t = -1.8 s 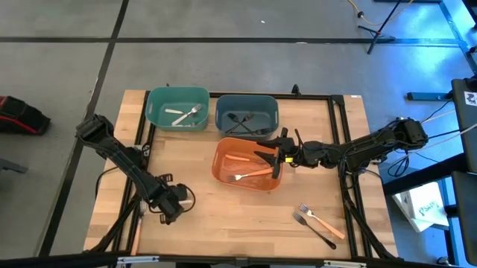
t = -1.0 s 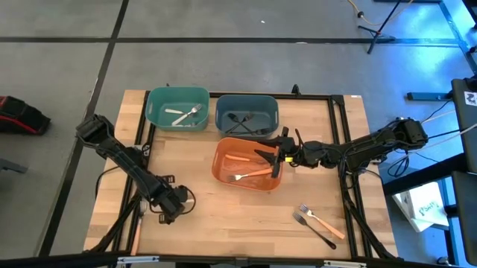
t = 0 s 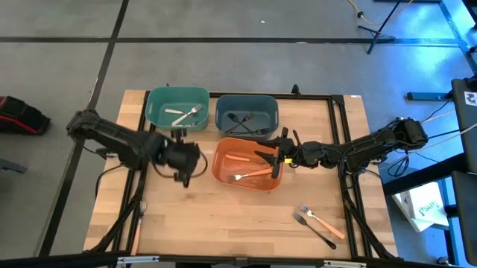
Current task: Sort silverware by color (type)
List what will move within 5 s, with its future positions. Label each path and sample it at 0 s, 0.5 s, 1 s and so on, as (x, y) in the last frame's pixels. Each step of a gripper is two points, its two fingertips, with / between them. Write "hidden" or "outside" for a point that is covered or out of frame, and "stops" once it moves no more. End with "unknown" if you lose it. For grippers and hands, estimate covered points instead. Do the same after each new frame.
robot's left gripper: (193, 154)/(193, 156) (193, 123)/(193, 125) (182, 112)/(183, 114) (182, 114)/(182, 116) (188, 113)/(188, 115) (187, 112)/(187, 114) (185, 111)/(185, 113) (185, 111)/(185, 113) (184, 112)/(185, 113) (183, 111)/(184, 115) (180, 113)/(183, 118)
robot's right gripper: (255, 151)/(257, 143) (255, 151)/(257, 143) (255, 152)/(257, 144) (254, 154)/(256, 146) (252, 160)/(253, 152) stops

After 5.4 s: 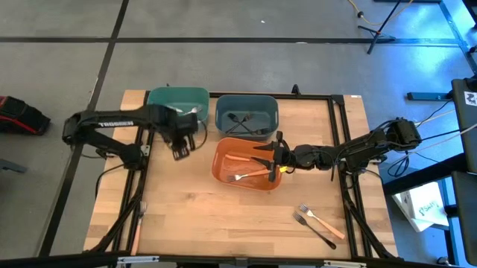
orange-handled fork: (139, 229) (139, 229) (139, 229) (139, 229) (139, 229) (139, 229) (138, 229) (144, 228) (160, 223) stops
robot's left gripper: (182, 139)/(183, 144) (176, 172)/(178, 178) (168, 195)/(169, 201) (150, 211)/(150, 217) (148, 209)/(147, 215) (145, 211)/(144, 217) (139, 208)/(138, 214) (147, 207)/(145, 213) (163, 203)/(162, 210) (163, 211)/(165, 217) (159, 218)/(161, 223)
robot's right gripper: (251, 157)/(253, 148) (251, 160)/(252, 152) (251, 161)/(252, 153) (249, 163)/(250, 155) (240, 167)/(241, 159) stops

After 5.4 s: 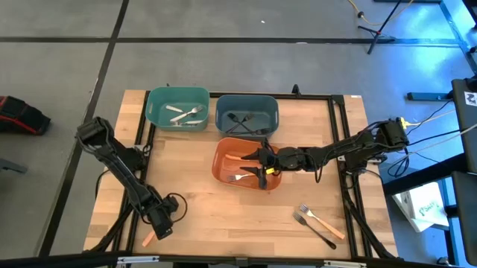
orange-handled fork: (161, 226) (161, 223) (172, 215) (188, 203) (202, 190) (216, 176) (223, 168) (224, 164) (231, 168) (238, 172) (241, 174)
robot's left gripper: (160, 222)/(162, 228) (162, 221)/(162, 223) (172, 214)/(172, 215) (194, 208)/(194, 210) (211, 192)/(211, 195) (226, 177)/(226, 179) (238, 170)/(238, 172) (237, 163)/(236, 168) (230, 171)/(229, 178) (212, 193)/(210, 200) (211, 196)/(209, 202)
robot's right gripper: (240, 167)/(241, 159) (240, 166)/(241, 158) (239, 162)/(241, 154) (249, 158)/(252, 150) (251, 151)/(254, 144) (251, 151)/(254, 144) (251, 151)/(255, 143) (251, 151)/(255, 144) (250, 154)/(253, 147) (260, 180)/(260, 172) (292, 214)/(295, 207)

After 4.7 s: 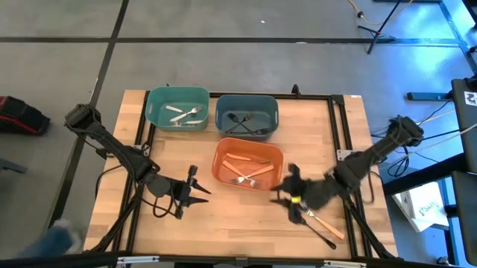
orange-handled fork: (322, 222) (322, 222) (322, 222) (322, 222) (315, 215) (289, 194) (270, 183) (258, 181) (247, 179) stops
robot's right gripper: (270, 200)/(270, 191) (310, 221)/(315, 215) (318, 221)/(323, 215) (316, 217)/(317, 216) (312, 210)/(313, 209) (281, 188)/(281, 188) (251, 164)/(251, 164) (246, 169)/(246, 168) (246, 173)/(247, 170) (256, 191)/(258, 181) (298, 227)/(303, 218)

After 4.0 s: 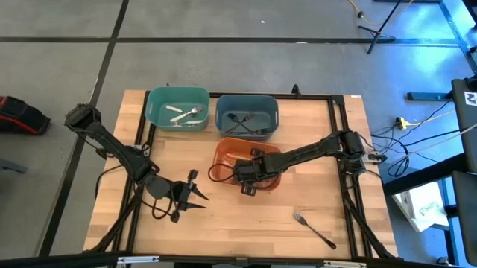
black fork: (315, 231) (315, 231) (315, 231) (315, 230) (315, 228) (293, 193) (271, 158) (256, 127) (244, 122) stops
robot's left gripper: (208, 201)/(206, 208) (208, 202)/(205, 209) (208, 202)/(205, 209) (208, 202)/(205, 209) (207, 203)/(204, 210) (206, 206)/(203, 212) (206, 206)/(203, 212) (206, 206)/(203, 212) (206, 206)/(203, 213) (203, 211)/(199, 217) (203, 210)/(200, 216)
robot's right gripper: (246, 173)/(247, 171) (254, 189)/(257, 180) (294, 226)/(299, 216) (308, 230)/(313, 223) (308, 226)/(309, 225) (291, 207)/(291, 207) (261, 158)/(261, 158) (252, 119)/(252, 119) (250, 115)/(250, 115) (244, 112)/(244, 112) (244, 113)/(244, 113)

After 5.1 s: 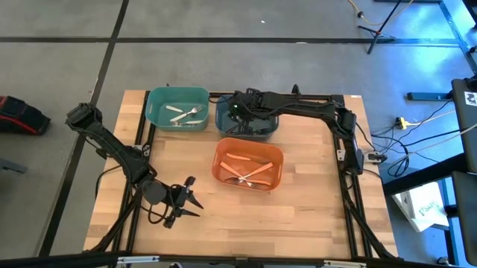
robot's left gripper: (203, 210)/(200, 216) (203, 210)/(200, 216) (204, 207)/(201, 214) (206, 187)/(204, 194) (198, 159)/(197, 165) (192, 160)/(192, 162) (189, 158)/(189, 158) stops
robot's right gripper: (244, 113)/(244, 113) (244, 113)/(244, 113) (241, 115)/(242, 112) (249, 120)/(251, 114) (266, 133)/(267, 130) (278, 135)/(278, 134) (285, 138)/(285, 138) (299, 140)/(299, 140) stops

